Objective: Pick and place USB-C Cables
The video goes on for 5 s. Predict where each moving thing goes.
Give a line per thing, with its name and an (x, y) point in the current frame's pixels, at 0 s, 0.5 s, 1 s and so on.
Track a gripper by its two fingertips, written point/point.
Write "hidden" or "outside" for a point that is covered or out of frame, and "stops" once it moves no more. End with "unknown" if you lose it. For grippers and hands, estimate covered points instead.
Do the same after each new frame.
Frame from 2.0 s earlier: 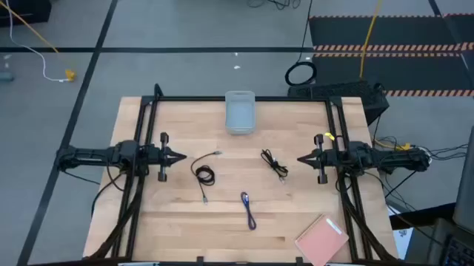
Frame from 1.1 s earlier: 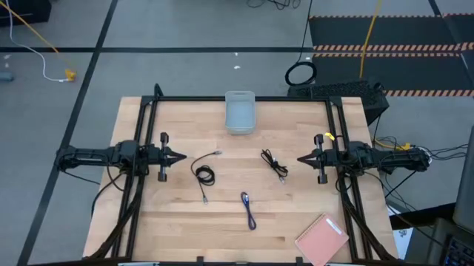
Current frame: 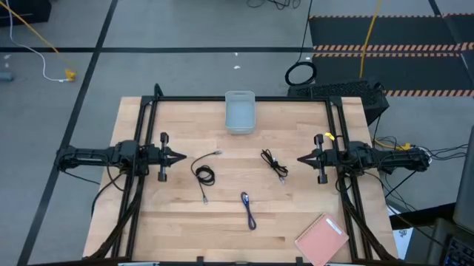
robot's left gripper: (187, 157)/(187, 158) (187, 157)/(187, 158) (187, 157)/(187, 158) (187, 157)/(187, 158) (187, 157)/(187, 158) (187, 157)/(187, 158) (187, 156)/(187, 157) (176, 146)/(176, 146) (170, 133)/(170, 134) (167, 119)/(167, 121) (197, 143)/(197, 144)
robot's right gripper: (297, 161)/(297, 161) (297, 161)/(297, 161) (297, 160)/(297, 160) (306, 152)/(306, 152) (321, 128)/(321, 128) (326, 113)/(326, 113) (321, 112)/(321, 112) (319, 111)/(319, 111) (319, 111)/(319, 111) (312, 116)/(312, 116) (296, 129)/(296, 129)

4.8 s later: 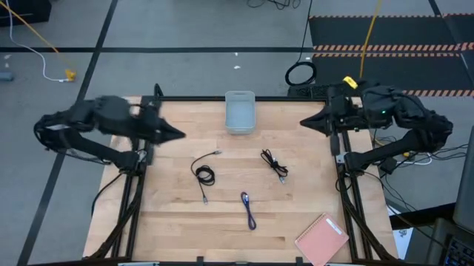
robot's left gripper: (187, 135)/(187, 136) (206, 148)/(206, 149) (204, 146)/(204, 147) (200, 146)/(200, 147) (204, 149)/(204, 150) stops
robot's right gripper: (301, 123)/(301, 123) (291, 137)/(291, 137) (290, 145)/(290, 145) (296, 150)/(296, 150) (283, 145)/(283, 143) (277, 151)/(277, 148) (278, 155)/(278, 152) (280, 161)/(281, 158) (278, 169)/(279, 161) (275, 168)/(277, 159) (280, 171)/(282, 163)

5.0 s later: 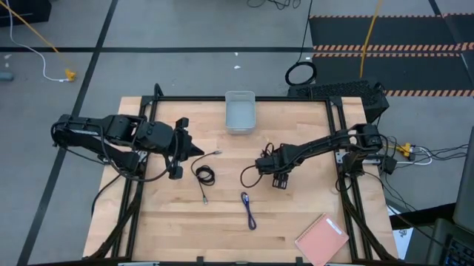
black bundled USB-C cable: (274, 165) (274, 165) (272, 162) (263, 153) (255, 145) (254, 141) (257, 145) (257, 151) stops
robot's left gripper: (204, 152)/(204, 153) (204, 152)/(204, 153) (204, 152)/(204, 153) (205, 152)/(205, 153) (212, 155)/(212, 155) (226, 149)/(226, 150) (234, 148)/(234, 153) (248, 140)/(249, 159) (252, 142)/(253, 158) (257, 143)/(258, 157) (259, 147)/(259, 155)
robot's right gripper: (280, 171)/(282, 163) (281, 169)/(282, 165) (281, 164)/(281, 163) (268, 155)/(268, 154) (255, 150)/(255, 149) (255, 147)/(255, 146) (255, 152)/(255, 152) (256, 157)/(256, 156) stops

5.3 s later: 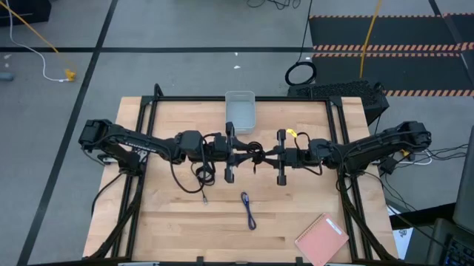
black bundled USB-C cable: (255, 154) (255, 151) (244, 130) (240, 102) (238, 72) (241, 88) (240, 97) (240, 104) (239, 110) stops
robot's left gripper: (259, 149)/(259, 154) (259, 148)/(259, 150) (249, 130)/(249, 131) (233, 78)/(234, 79) (242, 58)/(242, 58) (249, 79)/(250, 79) (243, 89)/(243, 89) (244, 100)/(245, 101) (244, 106)/(245, 107) stops
robot's right gripper: (255, 155)/(255, 154) (256, 153)/(256, 147) (264, 153)/(266, 139) (268, 152)/(271, 140) (271, 149)/(275, 137) stops

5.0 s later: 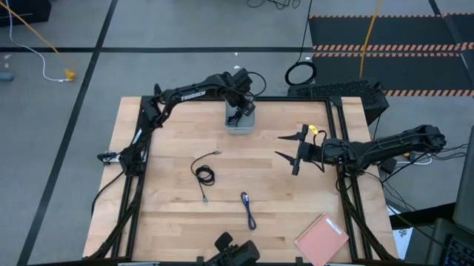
robot's left gripper: (241, 104)/(244, 107) (234, 100)/(237, 104) (224, 113)/(225, 119) (204, 141)/(204, 147) (201, 161)/(200, 167) (200, 163)/(199, 169) (203, 178)/(203, 185) (202, 179)/(198, 190) (201, 174)/(197, 182) (203, 176)/(199, 183) (201, 180)/(200, 183)
robot's right gripper: (275, 150)/(278, 138) (275, 151)/(278, 138) (275, 151)/(278, 139) (275, 156)/(277, 143) (275, 157)/(277, 145) stops

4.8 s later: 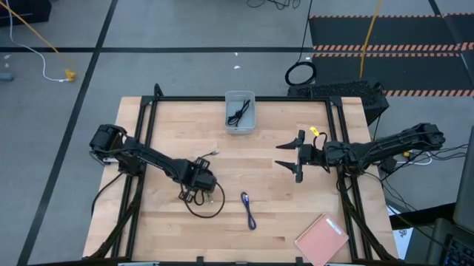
black coiled USB-C cable with loose ends: (205, 175) (206, 175) (210, 174) (221, 168) (230, 142) (236, 115) (240, 99) (241, 100) (242, 100) (241, 102) (239, 105)
robot's left gripper: (202, 179)/(200, 183) (202, 181)/(201, 183) (207, 181)/(206, 183) (216, 175)/(216, 176) (225, 148)/(225, 150) (233, 118)/(232, 120) (242, 103)/(242, 105) (244, 99)/(244, 101) (242, 102)/(242, 103) (245, 108)/(245, 109) (240, 106)/(240, 108)

